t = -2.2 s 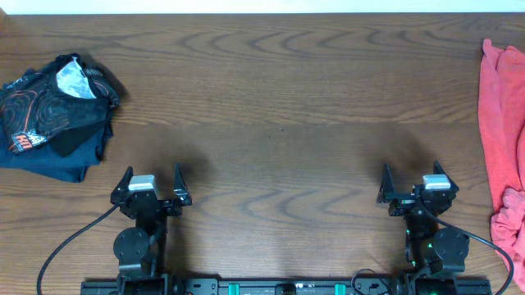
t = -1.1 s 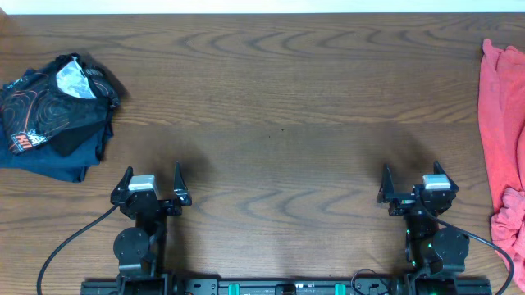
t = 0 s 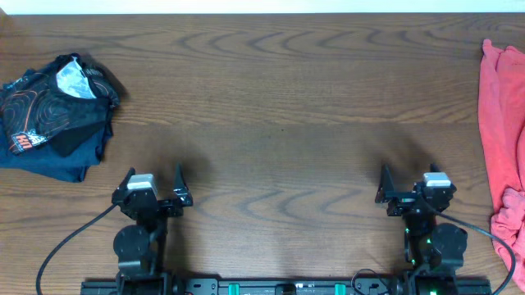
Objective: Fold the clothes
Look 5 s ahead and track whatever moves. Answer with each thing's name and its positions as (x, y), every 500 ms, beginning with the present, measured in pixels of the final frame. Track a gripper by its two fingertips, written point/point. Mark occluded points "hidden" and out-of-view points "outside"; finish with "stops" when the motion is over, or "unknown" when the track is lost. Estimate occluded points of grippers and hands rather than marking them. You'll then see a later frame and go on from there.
red soccer T-shirt: (507, 147) (507, 147) (507, 147) (507, 147) (508, 147) (507, 143) (491, 125) (441, 95) stops
robot's left gripper: (137, 170)/(179, 166) (151, 188)/(191, 182) (154, 192)/(194, 185) (157, 192)/(196, 185) stops
robot's right gripper: (384, 166)/(428, 165) (383, 170)/(425, 173) (390, 160)/(431, 172) (461, 157)/(489, 189) (478, 154)/(503, 183) (505, 172)/(506, 173) (454, 126)/(454, 126) (406, 84)/(437, 102) (424, 128)/(449, 147) (444, 129)/(444, 129) (451, 90)/(451, 90)

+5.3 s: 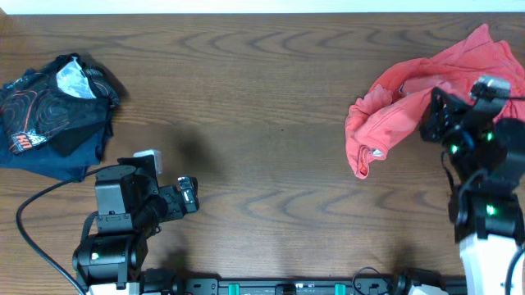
red soccer T-shirt: (440, 94) (434, 108) (428, 118) (428, 124) (429, 134) (431, 139) (431, 139) (431, 139) (432, 139) (364, 126) (331, 122)
robot's left gripper: (156, 188)/(196, 182) (157, 190)/(196, 184) (157, 190)/(196, 184) (159, 187)/(199, 181) (179, 168)/(215, 165) (257, 141)/(287, 154) (302, 153)/(328, 170) (319, 132)/(339, 142) (340, 150)/(341, 150) (213, 82)/(228, 83) (221, 149)/(256, 143)
robot's right gripper: (432, 91)/(432, 91) (444, 118)/(444, 118) (436, 123)/(436, 123) (414, 151)/(414, 151) (487, 197)/(487, 197) (473, 180)/(489, 208) (459, 179)/(478, 205) stops

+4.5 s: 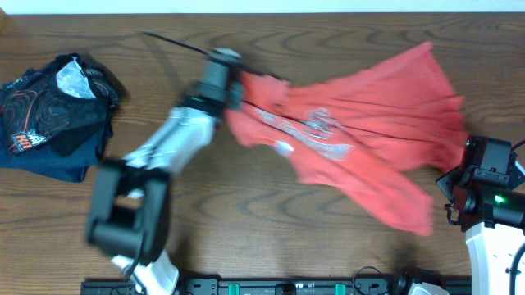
red soccer T-shirt: (364, 126) (331, 122) (318, 120) stops
robot's left gripper: (213, 82)/(228, 83) (221, 149)/(256, 143) (284, 187)/(317, 183) (310, 189)/(336, 180) (313, 189)/(333, 180) (310, 193)/(328, 186) (308, 198)/(321, 192) (312, 195)/(325, 190) (313, 195)/(327, 190) stops

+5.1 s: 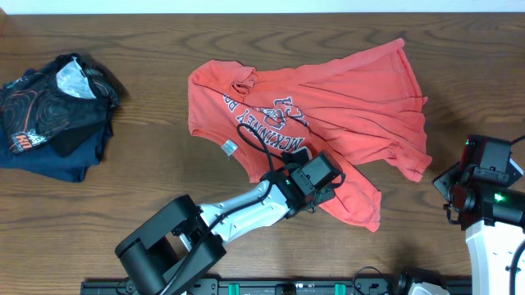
red soccer T-shirt: (317, 121) (317, 121) (313, 125) (304, 130) (292, 132) (289, 133) (288, 133) (288, 146) (293, 148) (298, 136) (297, 136)
robot's left gripper: (316, 192)/(329, 187) (316, 192)/(329, 187) (314, 195)/(315, 195) (223, 205)/(223, 205) (166, 181)/(166, 181) (160, 182)/(161, 181) (159, 183)/(160, 182) (146, 187)/(147, 186) (155, 161)/(156, 161) (181, 151)/(181, 151) (184, 155)/(185, 155)
robot's right gripper: (452, 179)/(473, 202) (452, 179)/(472, 202) (452, 179)/(473, 202) (426, 171)/(450, 189) (409, 164)/(432, 179) (390, 150)/(406, 159) (393, 145)/(393, 145) (440, 143)/(440, 143) (439, 114)/(439, 114) (393, 124)/(423, 143) (409, 140)/(428, 152)

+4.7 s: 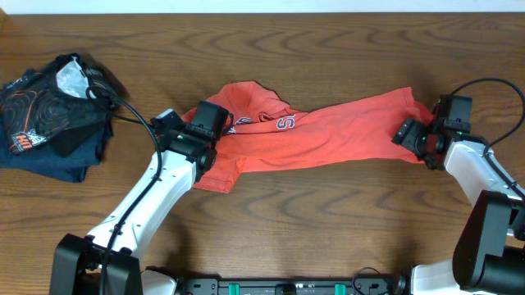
red soccer T-shirt: (297, 136) (297, 136) (297, 136) (297, 136) (297, 136) (297, 137) (290, 163) (283, 190) (298, 197) (312, 127) (319, 75)
robot's left gripper: (181, 154)/(182, 153) (185, 156)/(185, 156) (184, 157)/(185, 156) (184, 157)/(185, 157) (184, 157)/(185, 157) (177, 165)/(178, 165) (161, 170)/(162, 170) (121, 181)/(122, 180) (130, 153)/(131, 153) (192, 34)/(193, 34) outside
robot's right gripper: (399, 135)/(428, 153) (411, 142)/(426, 151) (410, 144)/(423, 154) (417, 143)/(421, 147) (418, 145)/(418, 145) (437, 140)/(437, 140) (493, 145)/(493, 145) outside outside (478, 48)/(478, 48) outside

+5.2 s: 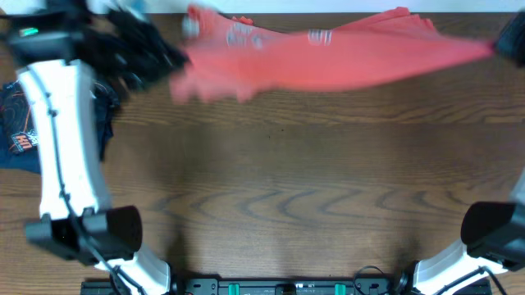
red soccer T-shirt: (322, 56) (318, 116) (323, 133) (320, 140) (317, 135) (313, 123) (313, 120) stops
robot's left gripper: (190, 69)/(191, 69) (213, 191)/(213, 191) (200, 215)/(201, 214) (196, 222)/(197, 222) (193, 196)/(194, 196) (193, 170)/(194, 170) (193, 154)/(193, 153) (193, 143)/(193, 143) (192, 148)/(211, 136) (222, 167)/(247, 164) (248, 183)/(268, 191)
robot's right gripper: (508, 46)/(508, 46) (471, 167)/(471, 167) (485, 190)/(485, 190) (488, 198)/(488, 198) (480, 188)/(480, 188) (480, 159)/(480, 159) (462, 153)/(462, 153) (460, 137)/(460, 137) (450, 133)/(450, 133) (449, 138)/(449, 138) (449, 139)/(449, 139)

